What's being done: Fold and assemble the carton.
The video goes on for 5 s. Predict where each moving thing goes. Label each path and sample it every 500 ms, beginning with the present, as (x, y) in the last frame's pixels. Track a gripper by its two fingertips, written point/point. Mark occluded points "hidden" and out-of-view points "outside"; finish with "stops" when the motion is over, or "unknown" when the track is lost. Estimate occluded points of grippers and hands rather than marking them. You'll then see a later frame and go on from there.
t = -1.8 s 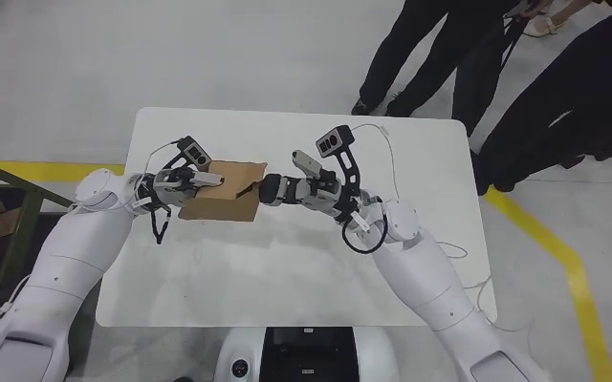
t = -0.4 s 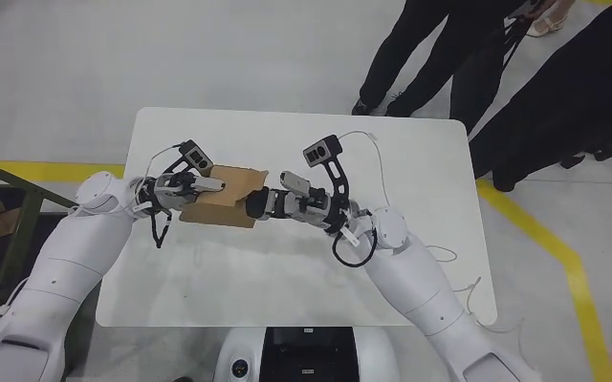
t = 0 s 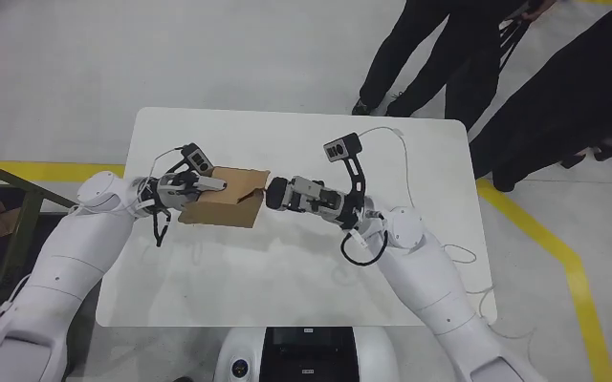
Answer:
brown cardboard carton: (224, 197) (228, 202) (229, 203) (225, 201) (225, 201) (226, 200) (227, 200) (228, 200) (226, 197) (233, 195) (252, 201)
robot's left gripper: (228, 186)/(227, 186) (234, 192)/(234, 192) (235, 195)/(235, 194) (233, 190)/(233, 189) (232, 190)/(232, 189) (229, 184)/(229, 183) (232, 185)/(231, 184) (234, 186)/(234, 185) (233, 190)/(233, 190) (255, 199)/(255, 199) (265, 211)/(266, 211)
robot's right gripper: (296, 182)/(264, 189) (280, 186)/(290, 167) (261, 196)/(292, 174) (261, 196)/(296, 176) (258, 199)/(292, 179) (254, 205)/(290, 180) (249, 206)/(285, 180) (246, 205)/(282, 178) (266, 198)/(302, 176) (279, 209)/(308, 176) (306, 209)/(332, 174)

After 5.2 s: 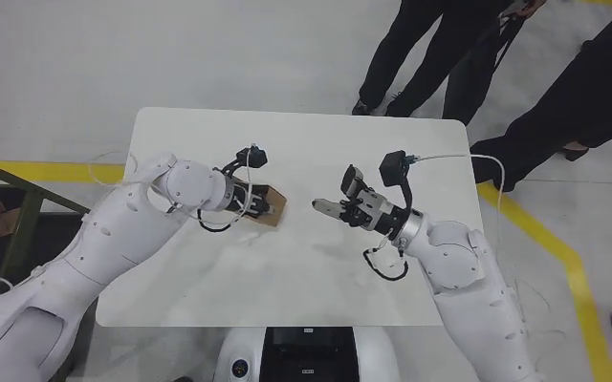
brown cardboard carton: (260, 203) (265, 202) (265, 197) (265, 197) (265, 197) (265, 197) (265, 197) (265, 197) (271, 188) (276, 183) (281, 180)
robot's left gripper: (273, 210)/(273, 210) (274, 198)/(307, 209) (273, 183)/(298, 199) (240, 140)/(251, 164) (188, 128)/(199, 165) (162, 133)/(179, 174) stops
robot's right gripper: (313, 206)/(338, 174) (317, 204)/(342, 174) (323, 195)/(347, 167) (321, 197)/(345, 168) (283, 219)/(316, 176) (269, 216)/(311, 173) (271, 218)/(313, 176) (267, 228)/(308, 192) (292, 190)/(339, 165) (261, 213)/(305, 179) (276, 195)/(324, 171)

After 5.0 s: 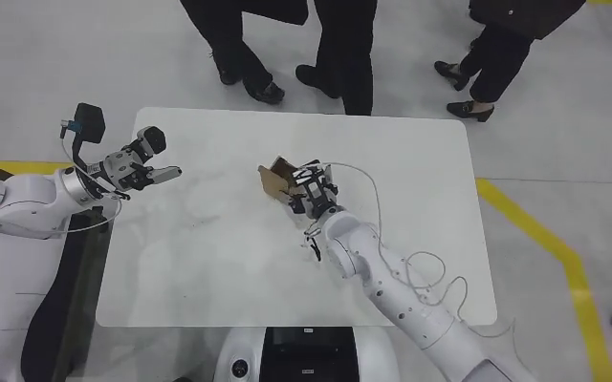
brown cardboard carton: (281, 180) (295, 176) (295, 176) (295, 176) (295, 176) (295, 176) (310, 174) (318, 174) (320, 175) (316, 177) (309, 180)
robot's right gripper: (276, 195)/(324, 171) (315, 183)/(367, 165) (271, 191)/(324, 163) (280, 184)/(334, 163) (293, 193)/(348, 172) (268, 184)/(322, 162) (303, 176)/(359, 166) (301, 183)/(352, 175) (316, 172)/(338, 172) (326, 174)/(341, 173) (335, 173)/(336, 173)

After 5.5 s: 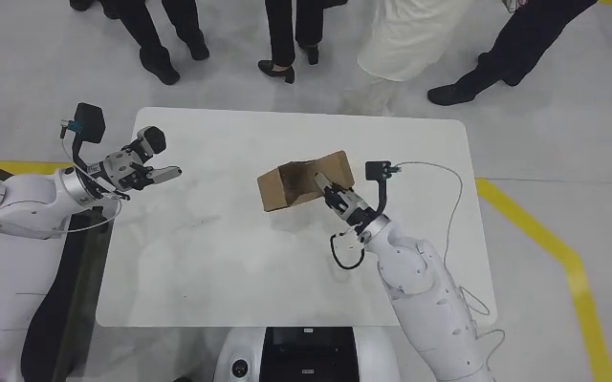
brown cardboard carton: (302, 182) (296, 189) (292, 188) (290, 177) (281, 180) (274, 181) (270, 186) (266, 190) stops
robot's left gripper: (162, 134)/(179, 174) (162, 134)/(179, 174) (162, 134)/(179, 175) (164, 133)/(181, 175) (214, 152)/(228, 208) (220, 154)/(234, 212) (228, 158)/(241, 218) (230, 162)/(243, 222) (231, 163)/(243, 224) (237, 172)/(246, 212) (235, 169)/(244, 209)
robot's right gripper: (315, 173)/(315, 173) (307, 184)/(307, 184) (307, 184)/(307, 184) (304, 175)/(304, 175) (294, 180)/(294, 180) (289, 181)/(289, 182) (280, 188)/(280, 188) (278, 189)/(278, 190) (278, 190)/(278, 191) (278, 190)/(278, 190) (281, 181)/(279, 191)

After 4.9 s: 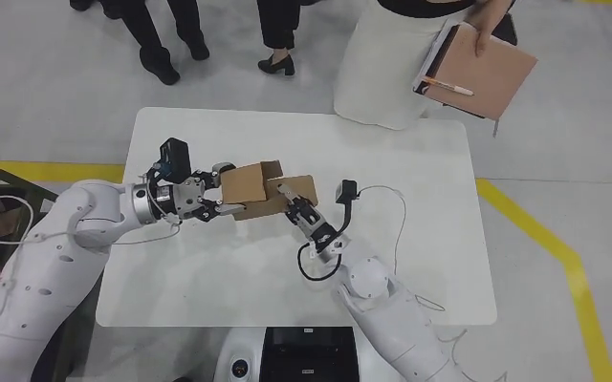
brown cardboard carton: (264, 191) (257, 188) (260, 193) (263, 197) (268, 202) (273, 207) (273, 210) (270, 203) (268, 196) stops
robot's left gripper: (236, 170)/(245, 210) (229, 167)/(239, 207) (227, 164)/(239, 204) (234, 172)/(244, 214) (241, 179)/(249, 221) (248, 187)/(254, 230) (247, 183)/(253, 226) (245, 179)/(251, 217) (236, 169)/(243, 207) (236, 169)/(243, 208) (240, 176)/(247, 214)
robot's right gripper: (279, 184)/(278, 189) (327, 165)/(312, 184) (316, 182)/(294, 193) (301, 182)/(273, 194) (318, 172)/(287, 181) (326, 165)/(298, 172) (316, 174)/(285, 184) (338, 164)/(301, 175) (365, 168)/(332, 188) (326, 187)/(300, 213) (311, 190)/(290, 209)

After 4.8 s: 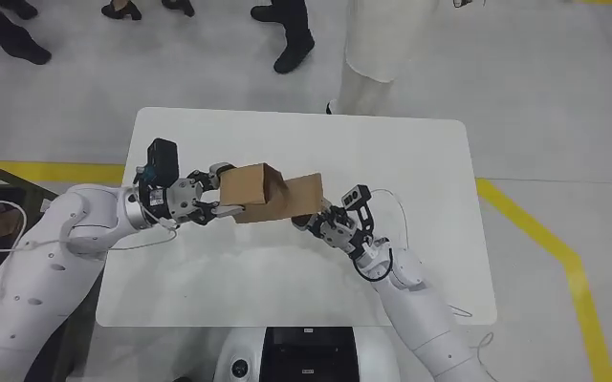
brown cardboard carton: (266, 195) (260, 201) (257, 203) (257, 203) (258, 203) (260, 203) stops
robot's left gripper: (237, 171)/(244, 210) (242, 178)/(249, 216) (242, 181)/(249, 219) (244, 182)/(251, 220) (244, 182)/(251, 220) (245, 182)/(252, 220) (247, 182)/(254, 220) stops
robot's right gripper: (312, 192)/(292, 211) (299, 195)/(285, 212) (292, 199)/(285, 209) (285, 199)/(281, 207) (284, 199)/(283, 207) (284, 197)/(285, 204) stops

